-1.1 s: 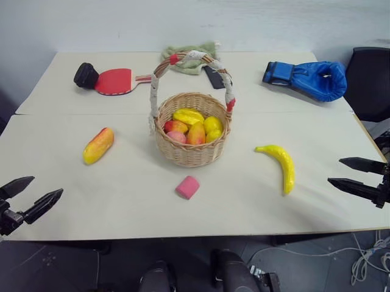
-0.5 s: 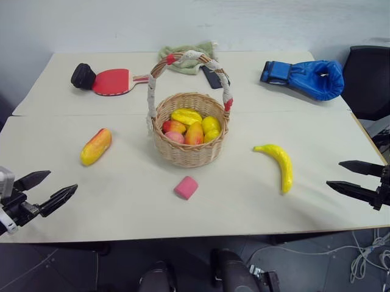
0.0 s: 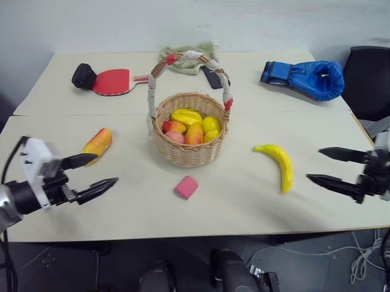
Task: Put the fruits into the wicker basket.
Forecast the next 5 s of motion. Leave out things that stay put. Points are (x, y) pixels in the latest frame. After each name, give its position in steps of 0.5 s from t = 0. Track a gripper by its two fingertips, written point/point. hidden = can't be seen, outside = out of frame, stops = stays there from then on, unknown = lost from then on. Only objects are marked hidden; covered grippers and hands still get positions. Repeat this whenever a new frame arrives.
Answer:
pink foam block: (186, 187) (183, 187) (182, 187) (228, 184) (286, 179) (321, 177) (322, 179) (326, 182) stops
red-yellow mango: (96, 147) (93, 147) (90, 147) (93, 147) (96, 146) (97, 146) (96, 146) (100, 144) (122, 138) (176, 122) (189, 123)
left gripper: (99, 156)/(119, 178) (127, 161)/(133, 192) (129, 161)/(133, 193) (148, 158)/(152, 190) (173, 154)/(177, 187) (167, 145)/(174, 175) (100, 128)/(119, 146) (88, 134)/(108, 144) (118, 137)/(134, 148) (171, 122)/(185, 138) (178, 109)/(197, 116)
right gripper: (317, 151)/(306, 176) (207, 178)/(199, 206) (187, 175)/(175, 196) (230, 174)/(217, 190) (288, 173)/(275, 181) (321, 162)/(304, 170) (281, 132)/(268, 162) (255, 127)/(245, 163) (256, 126)/(245, 161) (261, 126)/(248, 159) (268, 130)/(252, 160)

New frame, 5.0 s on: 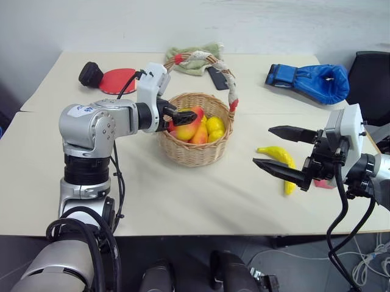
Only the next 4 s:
pink foam block: (325, 180) hidden (324, 179) (323, 178) (322, 176) (322, 176) hidden (319, 174) (319, 174)
red-yellow mango: (189, 123) (195, 123) (191, 125) (189, 124) (185, 122) (177, 121) (173, 121) (189, 117) (258, 105)
yellow banana: (284, 166) (283, 166) (282, 167) (245, 144) (187, 104) (190, 113) (189, 112) (206, 110) (280, 102)
wicker basket: (196, 119) (195, 119) (194, 119) (191, 117) (187, 116) (188, 116) (185, 116) (202, 112) (277, 102)
left gripper: (178, 109)/(197, 116) (180, 119)/(189, 145) (181, 124)/(185, 160) (172, 116)/(178, 151) (157, 108)/(165, 140) (158, 109)/(166, 142) (163, 101)/(172, 135) (165, 96)/(174, 130) (168, 94)/(178, 127)
right gripper: (268, 130)/(252, 160) (289, 148)/(268, 163) (291, 162)/(275, 167) (250, 140)/(238, 145) (188, 97)/(178, 105) (212, 96)/(196, 112) (232, 95)/(215, 105) (240, 91)/(231, 94) (319, 86)/(311, 89)

